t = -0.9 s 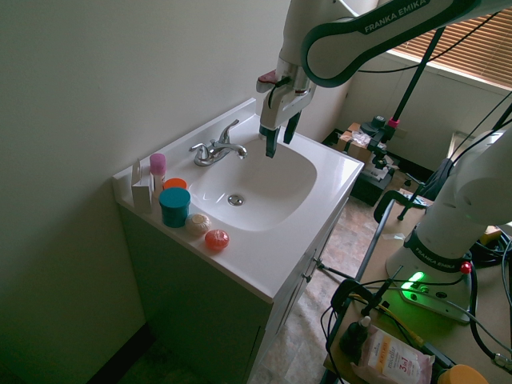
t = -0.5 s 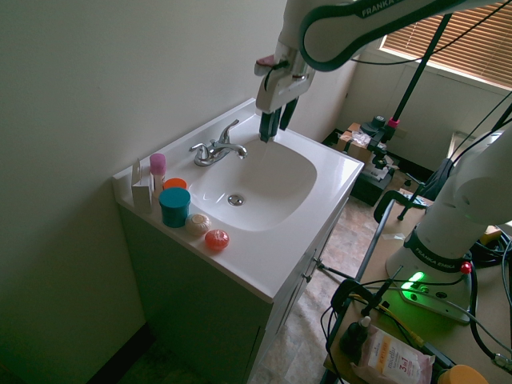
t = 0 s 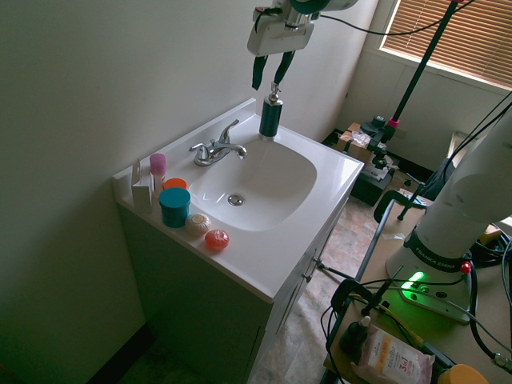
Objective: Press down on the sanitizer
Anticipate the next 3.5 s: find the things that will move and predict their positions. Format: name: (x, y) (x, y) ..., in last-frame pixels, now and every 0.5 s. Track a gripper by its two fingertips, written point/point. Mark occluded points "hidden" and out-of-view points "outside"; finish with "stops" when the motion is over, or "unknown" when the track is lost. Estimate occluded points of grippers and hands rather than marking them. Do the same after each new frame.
robot gripper: (255, 89)/(276, 83) (261, 77)/(275, 75) (268, 76)/(273, 76) (272, 80)/(274, 80) (274, 85)/(277, 85) (275, 92)/(278, 92) (275, 101)/(278, 101) (274, 110)/(278, 109)

